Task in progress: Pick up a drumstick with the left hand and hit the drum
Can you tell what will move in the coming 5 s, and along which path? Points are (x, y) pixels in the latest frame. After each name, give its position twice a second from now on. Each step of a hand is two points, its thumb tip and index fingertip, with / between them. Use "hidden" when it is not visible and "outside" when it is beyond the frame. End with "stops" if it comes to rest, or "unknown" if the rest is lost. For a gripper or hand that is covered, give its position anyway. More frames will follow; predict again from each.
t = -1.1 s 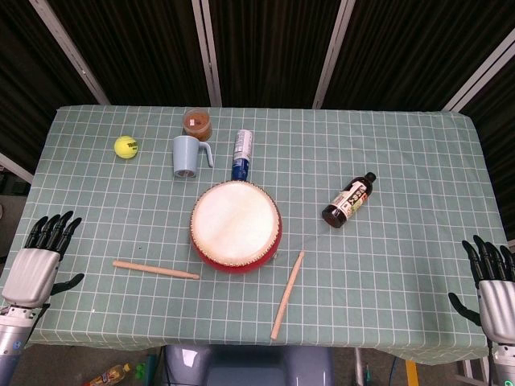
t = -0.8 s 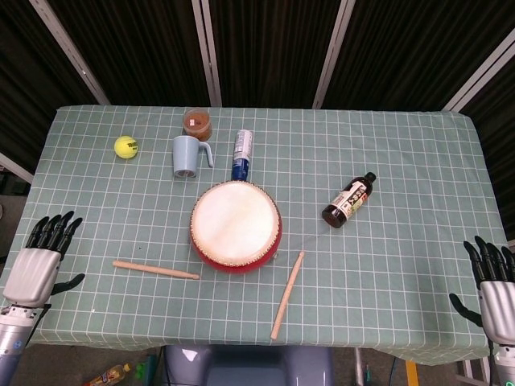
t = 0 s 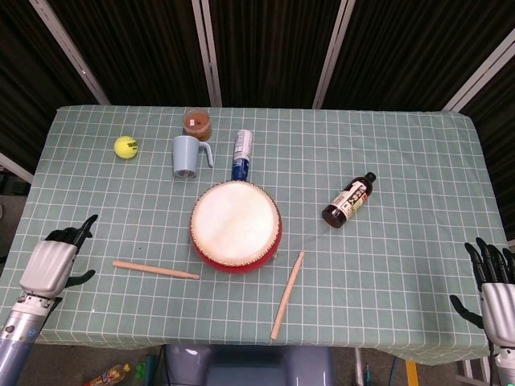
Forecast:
wooden drumstick: (156, 269) (156, 269) (156, 269) (156, 269) (156, 271) (163, 257) (170, 217) (201, 207) (191, 215) (209, 199) (183, 221)
left robot hand: (95, 271)/(97, 215) (124, 267)/(125, 249) (139, 270)/(140, 258) (146, 274)/(147, 264) (147, 272)/(149, 265) (153, 257)/(153, 250) (159, 220)/(159, 211) (190, 208)/(191, 199) (186, 219)/(187, 210) (197, 200)/(198, 191) (173, 223)/(174, 214)

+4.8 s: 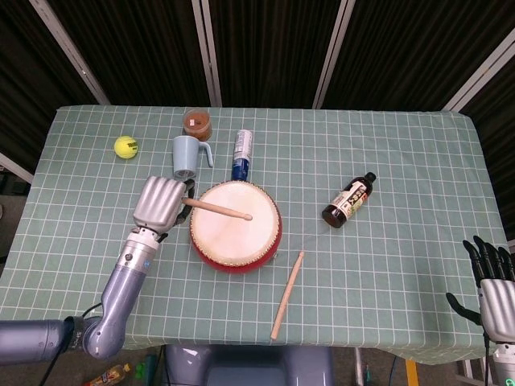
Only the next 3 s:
wooden drumstick: (201, 205) (156, 245) (167, 243) (142, 262) (162, 283) (160, 300) (160, 300)
left robot hand: (191, 206)/(192, 197) (146, 249)/(147, 240) (159, 244)/(160, 235) (144, 266)/(146, 258) (141, 276)/(151, 239) (123, 271)/(129, 218) (77, 279)/(74, 221)

